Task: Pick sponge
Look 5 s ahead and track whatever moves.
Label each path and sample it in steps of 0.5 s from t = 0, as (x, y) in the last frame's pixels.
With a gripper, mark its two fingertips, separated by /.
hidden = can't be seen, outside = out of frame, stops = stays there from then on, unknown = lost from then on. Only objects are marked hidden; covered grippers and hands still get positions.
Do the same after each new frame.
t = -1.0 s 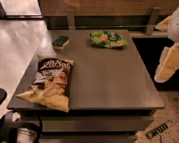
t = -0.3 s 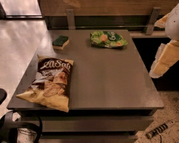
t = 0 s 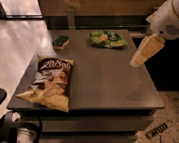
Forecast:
green and yellow sponge: (61, 43) (61, 43) (61, 43) (61, 43) (61, 43) (61, 43) (61, 43) (61, 43) (61, 43) (59, 43) (54, 44)
robot gripper: (133, 65)/(147, 20) (108, 52)/(129, 16) (88, 39)/(115, 11) (83, 40)/(108, 14) (67, 40)/(87, 20) (59, 43)/(78, 26) (51, 47)/(69, 32) (49, 49)/(68, 36) (46, 51)/(66, 39) (47, 50)/(63, 40) (49, 48)/(59, 41)

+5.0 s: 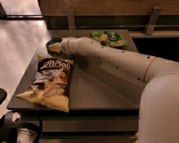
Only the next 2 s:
green and yellow sponge: (54, 44) (53, 44) (52, 44) (53, 36) (55, 25)
robot gripper: (49, 48)/(59, 41) (48, 48)/(58, 41) (47, 47)/(57, 40) (48, 40)/(58, 32) (50, 30)/(59, 20)

